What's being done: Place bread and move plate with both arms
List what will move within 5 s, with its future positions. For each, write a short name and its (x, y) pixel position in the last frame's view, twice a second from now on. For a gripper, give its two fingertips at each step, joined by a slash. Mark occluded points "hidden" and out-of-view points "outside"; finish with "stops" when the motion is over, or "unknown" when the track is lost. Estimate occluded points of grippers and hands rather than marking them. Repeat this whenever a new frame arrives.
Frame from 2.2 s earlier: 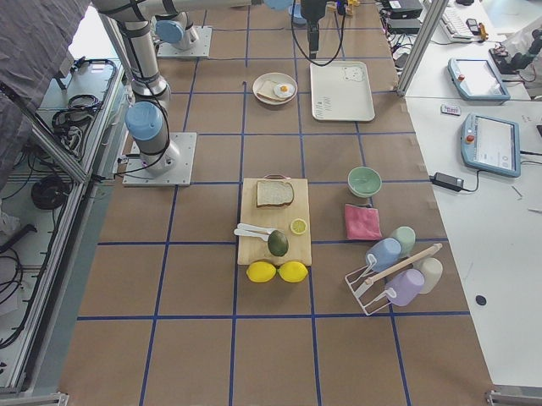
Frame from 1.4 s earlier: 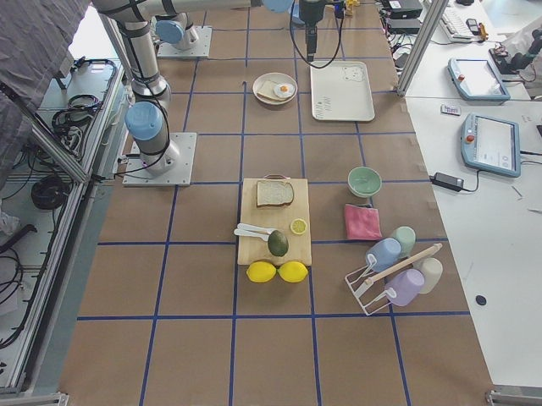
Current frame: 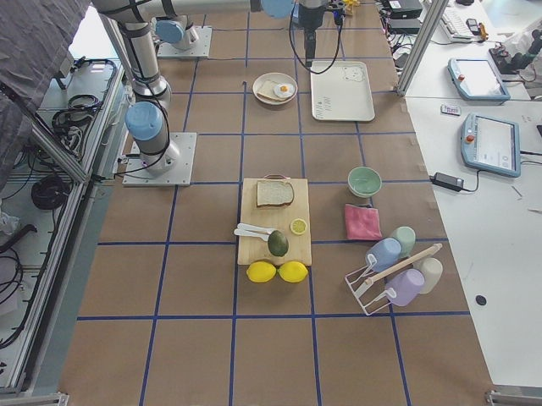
robot's right gripper: (308, 51)/(308, 67) (307, 52)/(308, 68) (307, 53)/(307, 69) (307, 53)/(308, 69) (307, 53)/(308, 69) (308, 53)/(308, 69) (308, 54)/(308, 70) (308, 92)/(306, 110) (299, 153)/(295, 169) (290, 169)/(287, 186) (284, 177)/(281, 193)

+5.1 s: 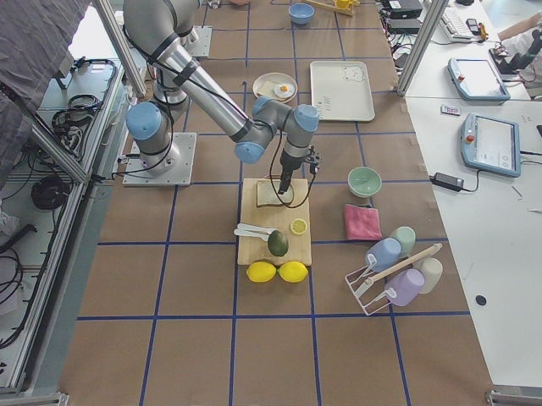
top bread slice: (274, 194) (274, 194) (274, 193) (275, 192) (280, 182) (287, 166) (288, 124) (289, 82) (285, 78) (279, 80) (277, 82)
robot's right gripper: (283, 179)/(281, 194) (279, 184)/(277, 198) (275, 190)/(274, 194) (275, 191)/(275, 191) (279, 185)/(279, 185) (292, 164)/(292, 164) (304, 109)/(304, 109) (293, 82)/(293, 82) (287, 80)/(287, 80) (280, 82)/(280, 82) (278, 84)/(278, 84)

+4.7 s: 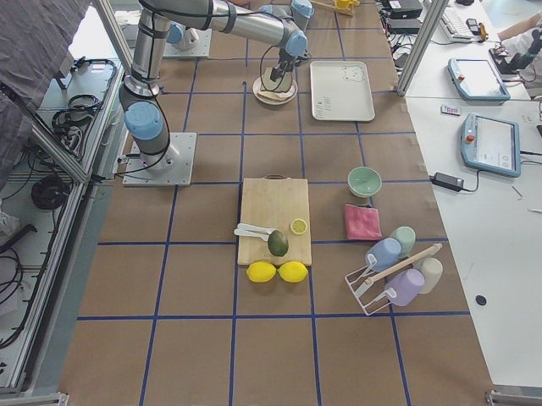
top bread slice: (277, 80) (277, 83) (278, 85) (277, 86) (277, 86) (277, 85) (279, 83) (281, 81) (285, 80) (289, 80) (310, 71)
round cream plate: (275, 89) (275, 89) (275, 89) (275, 89) (275, 89) (275, 89) (275, 89) (277, 88) (281, 86) (284, 85) (306, 76)
bread slice with fried egg: (275, 90) (275, 90) (275, 90) (275, 90) (275, 90) (275, 90) (275, 90) (277, 89) (281, 88) (285, 86) (307, 77)
robot's left gripper: outside outside outside outside/(287, 2) (283, 14)/(287, 24) (277, 46)/(283, 57) (270, 66)/(275, 76) (269, 74)/(271, 80) (271, 76)/(271, 77) (279, 71)/(279, 72) (298, 62)/(298, 62)
robot's right gripper: (279, 83)/(279, 83) (278, 84)/(278, 84) (284, 80)/(277, 84) (294, 66)/(284, 73) (314, 60)/(307, 73) (315, 42)/(314, 59) (309, 38)/(312, 54) (307, 42)/(311, 58) (309, 43)/(313, 59) (313, 43)/(316, 59) (313, 42)/(317, 58)

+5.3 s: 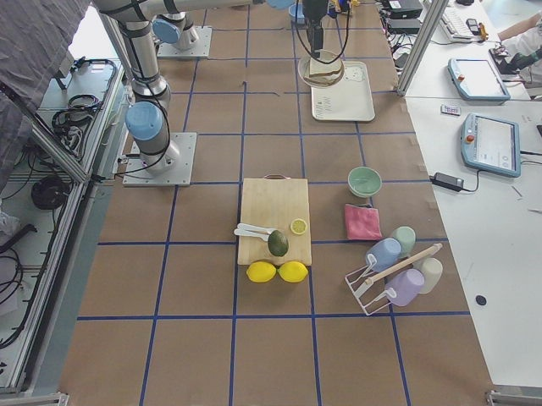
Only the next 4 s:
top bread slice: (325, 64) (335, 71) (344, 78) (343, 80) stops
round cream plate: (321, 69) (332, 76) (341, 82) (341, 85) stops
bread slice with fried egg: (322, 71) (332, 78) (342, 84) (342, 86) stops
robot's left gripper: (312, 57)/(312, 58) (327, 61)/(327, 61) (331, 69)/(331, 69) (329, 71)/(331, 73) (320, 48)/(329, 54) (299, 12)/(307, 21) outside outside outside

